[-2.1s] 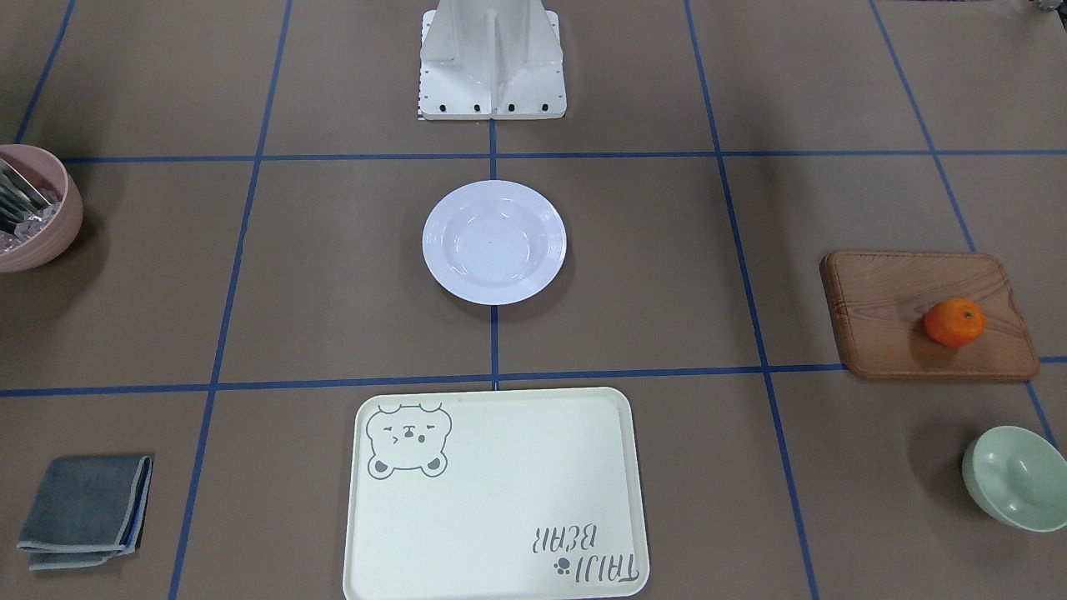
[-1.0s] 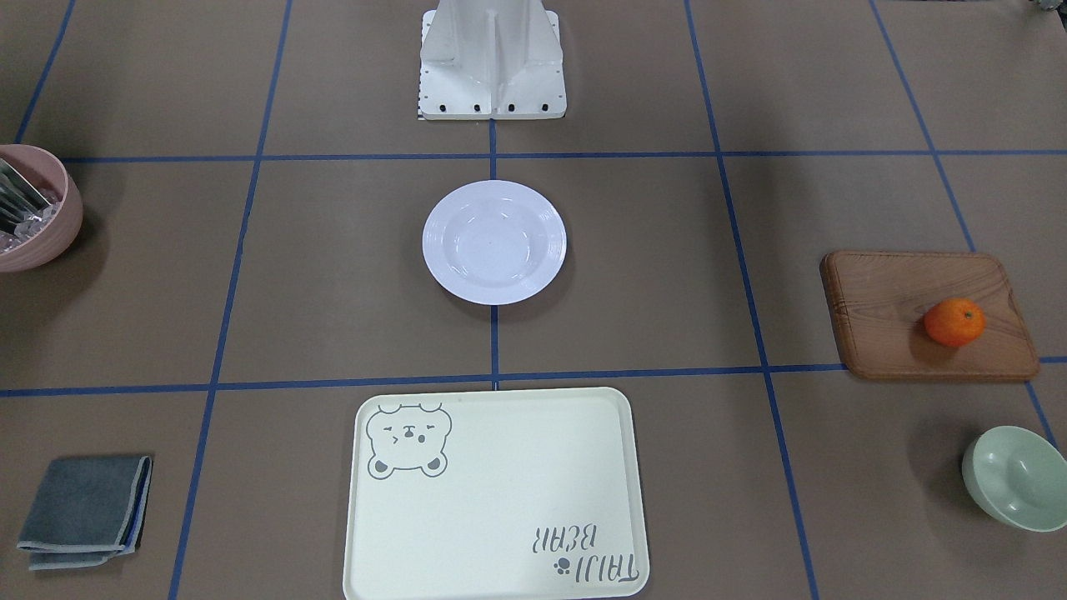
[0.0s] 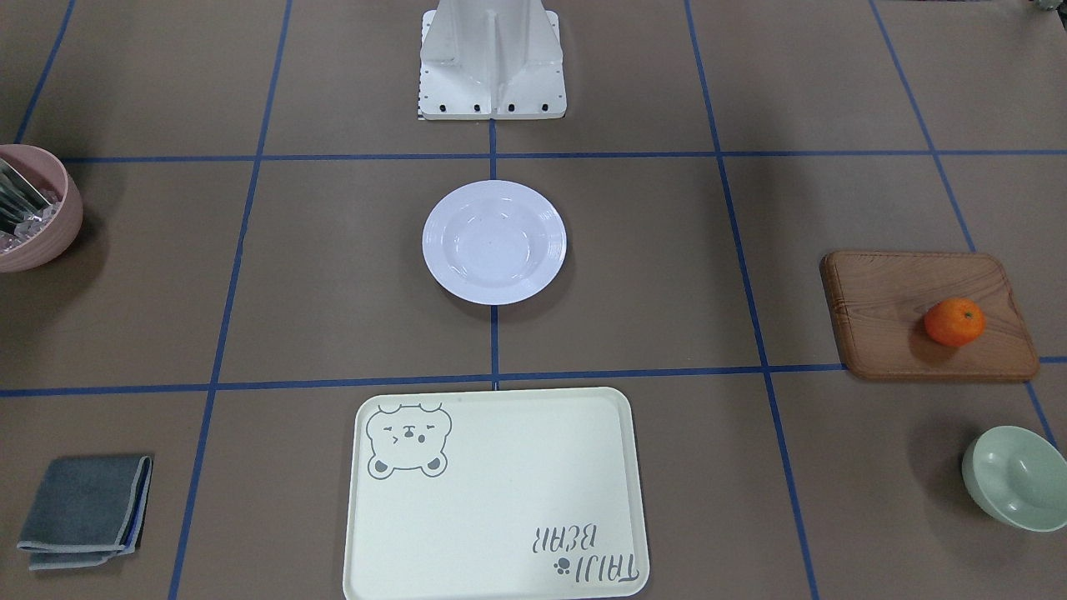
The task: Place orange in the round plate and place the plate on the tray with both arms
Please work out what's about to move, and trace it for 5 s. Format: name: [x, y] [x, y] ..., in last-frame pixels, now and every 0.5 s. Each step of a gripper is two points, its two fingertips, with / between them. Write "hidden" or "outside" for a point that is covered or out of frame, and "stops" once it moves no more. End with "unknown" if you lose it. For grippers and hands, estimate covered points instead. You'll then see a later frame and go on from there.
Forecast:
robot's left gripper: outside outside outside outside outside outside/[1049, 251] [1056, 297]/[997, 298] [1016, 316]/[959, 317] [991, 319]/[936, 319] [988, 326]/[934, 325] [975, 329]/[924, 328]

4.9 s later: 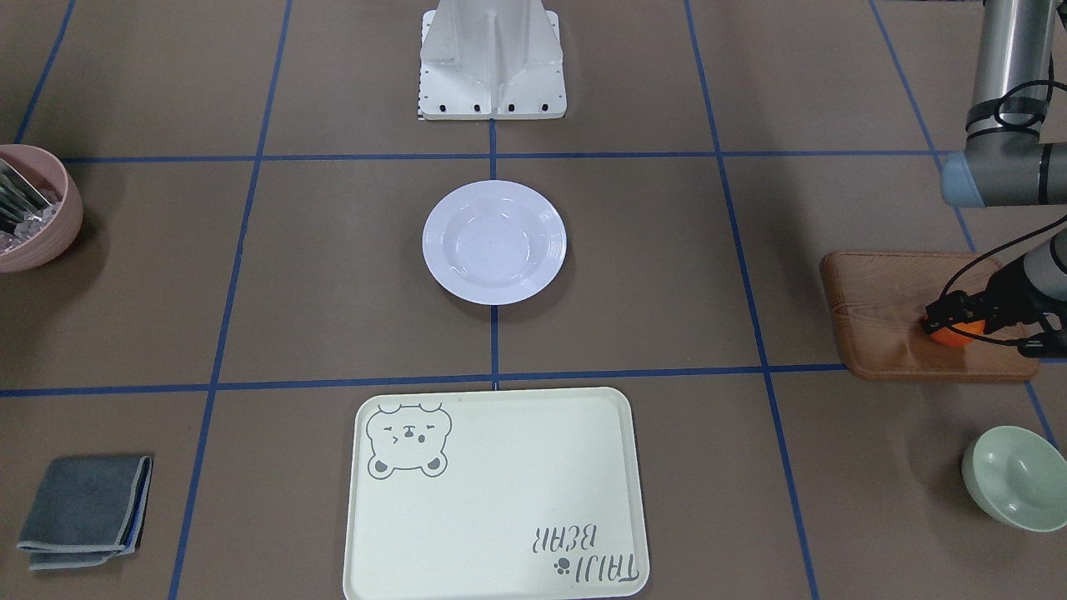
orange: [954, 322] [913, 318] [872, 314] [770, 295] [608, 261] [530, 247] [518, 248] [508, 248] [500, 247] [492, 247] [488, 247]
robot's left gripper: [979, 329]/[925, 328] [960, 322]/[919, 321] [928, 318]/[884, 318] [782, 300]/[736, 306] [604, 251]/[558, 259] [534, 249]/[491, 257] [539, 245]/[494, 252] [566, 217]/[512, 223] [652, 246]/[592, 249] [833, 323]/[772, 338] [987, 336]/[921, 351]
robot's right gripper: outside outside outside outside outside outside outside outside outside [17, 260]/outside [189, 276]/[127, 291]

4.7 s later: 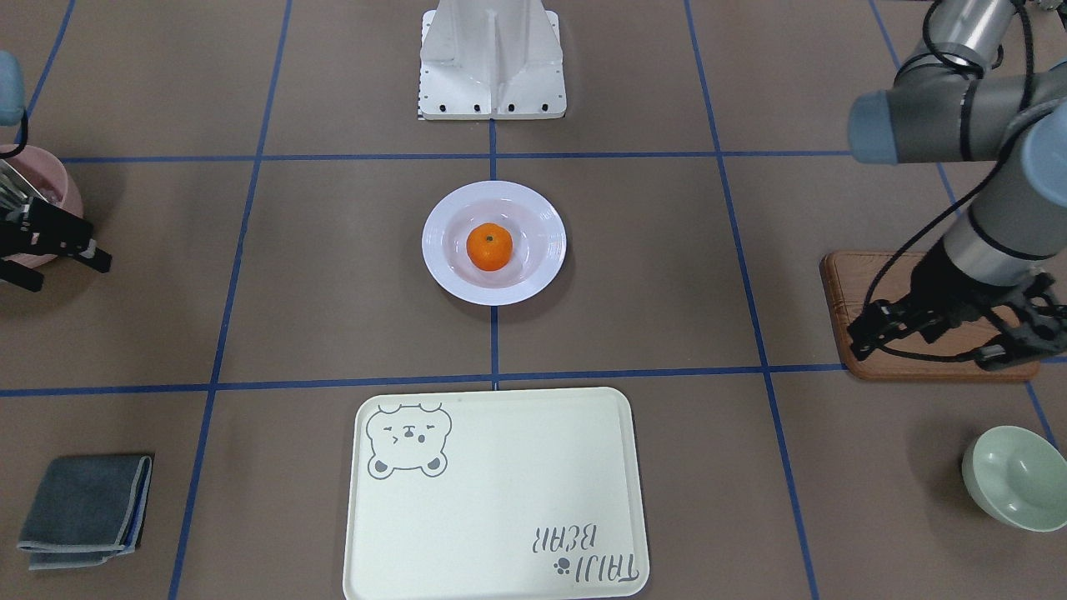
orange: [488, 247] [488, 247] [488, 247] [488, 247] [488, 247] [488, 247] [488, 247] [489, 247] [496, 248] [505, 249] [534, 253]
white round plate: [493, 242] [493, 242] [493, 242] [493, 242] [493, 242] [493, 242] [493, 242] [494, 242] [500, 243] [507, 243] [525, 243]
robot's left gripper: [917, 337]/[853, 352] [1008, 330]/[943, 346] [1050, 318]/[987, 339] [1055, 319]/[993, 341] stops
robot's right gripper: [95, 267]/[30, 284] [259, 273]/[202, 286] [386, 242]/[338, 258] [426, 243]/[385, 261] [449, 235]/[412, 254] [458, 230]/[420, 248] [469, 231]/[431, 249] [475, 233]/[437, 250] [483, 238]/[445, 254] [488, 239]/[453, 253] [490, 243]/[475, 249]

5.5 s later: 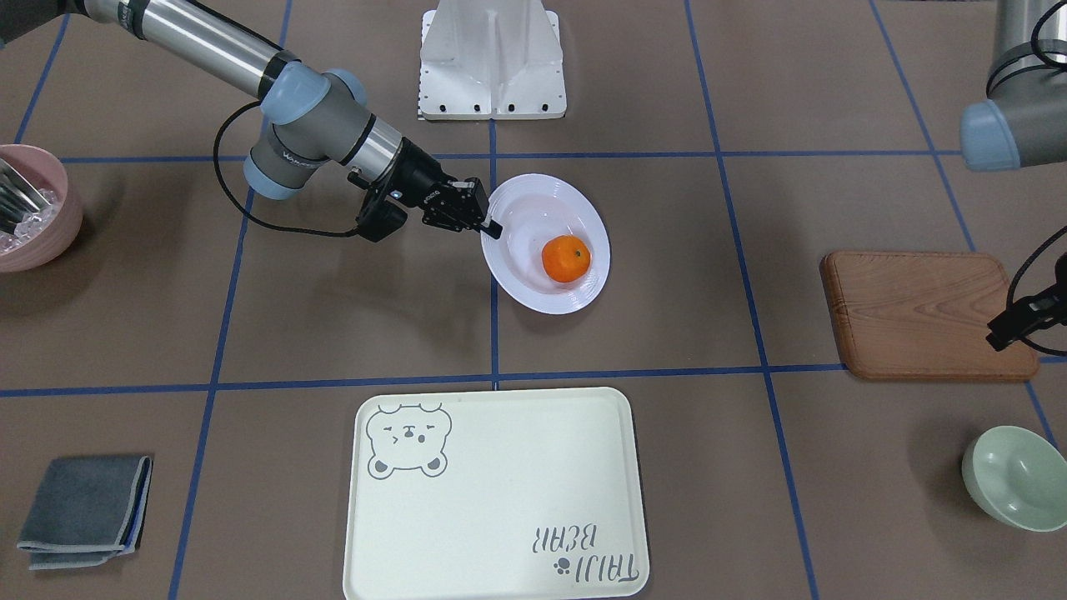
orange: [565, 258] [571, 278] [567, 335] [544, 406] [518, 479] [499, 530] [500, 526] stops
white round plate: [545, 243] [550, 266] [546, 318] [526, 386] [501, 457] [484, 507] stops
robot's left gripper: [1058, 320]/[996, 343] [1058, 321]/[997, 343] [1057, 321]/[996, 344] [1057, 322]/[996, 345] [1057, 323]/[996, 346] [1057, 326]/[995, 349] [1057, 328]/[996, 351] [1057, 328]/[996, 351] [1058, 326]/[996, 349] outside/[1007, 328] outside
robot's right gripper: [501, 238]/[498, 239] [501, 254]/[499, 255] [490, 296]/[488, 297] [472, 367]/[471, 367] [447, 453]/[446, 452] [440, 474]/[439, 473] [438, 454]/[419, 445] [354, 405]/[293, 395] [104, 341]/[16, 346] outside outside

